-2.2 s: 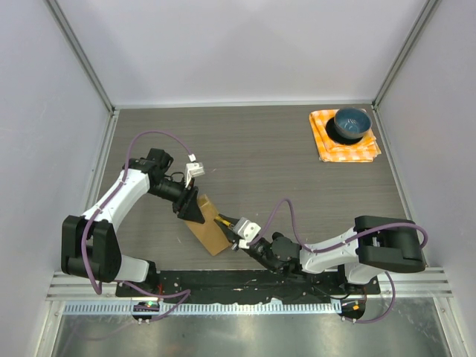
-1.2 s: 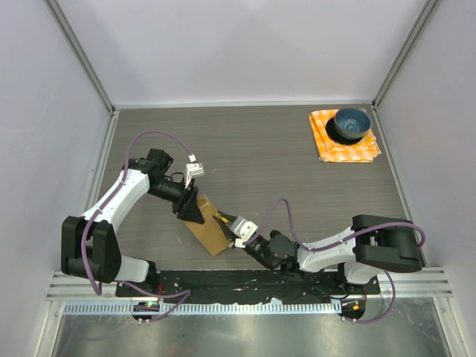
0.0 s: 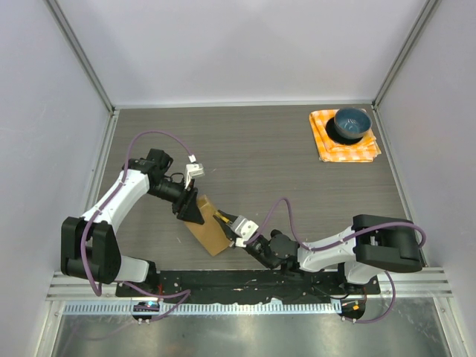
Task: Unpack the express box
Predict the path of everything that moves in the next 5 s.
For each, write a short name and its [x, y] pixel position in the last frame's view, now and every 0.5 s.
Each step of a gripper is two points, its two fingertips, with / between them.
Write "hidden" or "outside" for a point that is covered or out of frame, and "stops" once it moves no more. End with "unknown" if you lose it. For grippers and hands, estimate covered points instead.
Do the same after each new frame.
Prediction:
yellow utility knife: [225, 220] [224, 219] [230, 221] [235, 223] [233, 223] [230, 224] [228, 224] stops
robot's right gripper: [215, 213]/[218, 209] [215, 212]/[218, 209] [224, 216]/[227, 212] [224, 216]/[227, 212] [221, 219]/[223, 215] [218, 219]/[221, 215] stops

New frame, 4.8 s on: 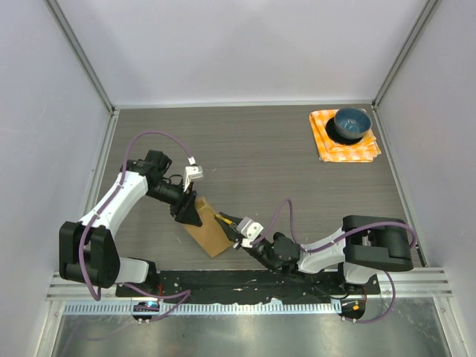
brown cardboard box: [207, 227] [204, 229] [202, 231] [199, 235] [196, 236] [194, 237] [195, 232] [193, 225] [191, 222] stops
yellow utility knife: [228, 222] [225, 224] [224, 227] [223, 232] [222, 236] [219, 241] [224, 245] [225, 241] [227, 238] [222, 238] [214, 227]
robot's left gripper: [200, 216]/[202, 224] [198, 217]/[200, 226] [197, 219]/[199, 228] [196, 221]/[199, 229] [194, 221]/[197, 230] [191, 223]/[195, 233] [192, 219]/[196, 229] [189, 212]/[193, 224] [186, 204]/[193, 225] [186, 187]/[192, 215] [204, 200]/[199, 231]
robot's right gripper: [217, 215]/[220, 212] [214, 218]/[217, 215] [215, 222]/[218, 219] [215, 227]/[218, 224] [214, 233]/[217, 230] [212, 240]/[216, 237] [234, 251]/[236, 250] [233, 247]/[235, 245] [234, 246]/[236, 244] [230, 251]/[232, 249] [218, 235]/[220, 233]

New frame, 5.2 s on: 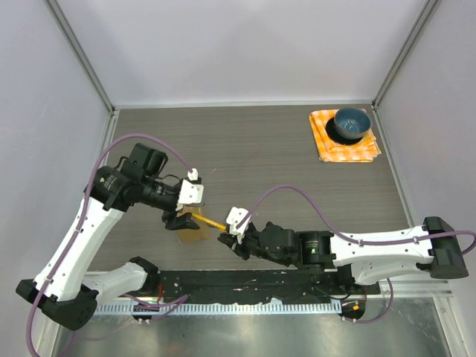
yellow utility knife: [210, 222] [213, 221] [222, 211] [227, 195] [228, 189] [226, 188] [224, 186] [224, 185] [225, 185] [228, 183] [237, 179]
robot's left gripper: [204, 205]/[200, 227] [200, 222]/[200, 224] [213, 202]/[213, 204] [219, 202]/[219, 203] [217, 207]/[217, 209] [216, 208]/[216, 209] [215, 207]/[215, 209] [216, 206]/[216, 207] [216, 207]/[216, 208] [215, 208]/[215, 210] [195, 189]/[203, 218]
robot's right gripper: [219, 237]/[220, 235] [219, 234]/[224, 222] [235, 227]/[247, 205] [228, 198]/[239, 177] [214, 192]/[218, 175] [207, 190]/[209, 178] [205, 195]/[205, 181] [205, 205]/[205, 195] [207, 199]/[207, 188] [207, 196]/[206, 192] [221, 183]/[223, 179]

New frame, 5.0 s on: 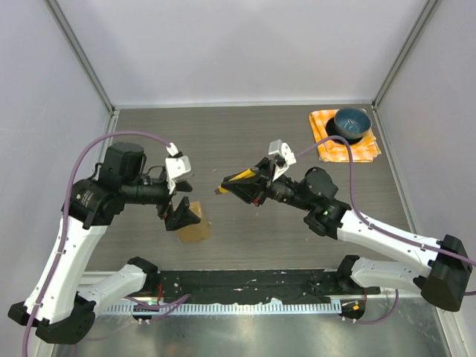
yellow utility knife: [237, 179] [241, 187] [241, 192] [238, 198] [228, 212] [219, 221] [218, 216] [216, 215] [213, 213] stops
robot's left gripper: [193, 190]/[202, 219] [177, 204]/[184, 234] [183, 197]/[190, 225] [189, 203]/[192, 226] [187, 206]/[193, 216] [189, 208]/[195, 218] [191, 208]/[197, 217] [191, 208]/[196, 217] [191, 208]/[196, 217] stops
robot's right gripper: [223, 182]/[224, 178] [229, 188]/[231, 185] [230, 194]/[232, 191] [228, 199]/[230, 196] [215, 211]/[218, 207] [208, 215]/[211, 211] [205, 209]/[208, 206] [204, 209]/[207, 206] [202, 208]/[205, 204] [200, 206]/[203, 202] [204, 210]/[208, 207]

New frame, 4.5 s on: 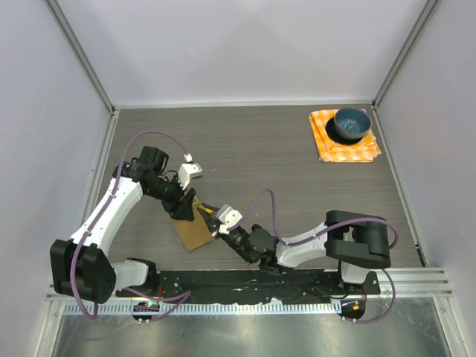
yellow utility knife: [210, 212] [212, 214] [214, 215] [214, 209] [221, 230] [231, 225] [224, 220] [220, 221] stops
robot's right gripper: [200, 206]/[203, 202] [204, 210]/[208, 207] [204, 211]/[207, 209] [203, 208]/[206, 205] [212, 228]/[215, 225] [221, 224]/[224, 221] [212, 217]/[215, 214] [208, 217]/[211, 214] [205, 216]/[208, 213] [204, 221]/[207, 218] [206, 217]/[209, 213]

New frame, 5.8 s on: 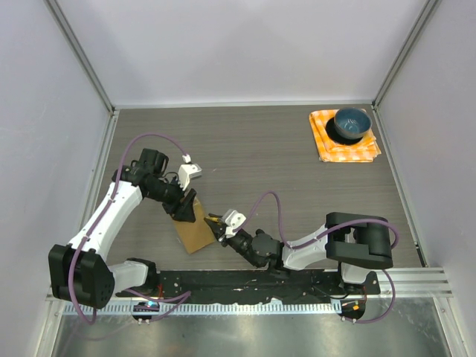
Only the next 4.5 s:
yellow utility knife: [216, 220] [215, 220] [216, 221] [217, 223] [217, 224] [217, 226] [217, 230] stops
robot's right gripper: [205, 218]/[208, 214] [202, 215]/[205, 212] [205, 220]/[209, 217] [205, 220]/[208, 218] [206, 222]/[209, 219] [206, 224]/[209, 222] [209, 231]/[212, 229] stops

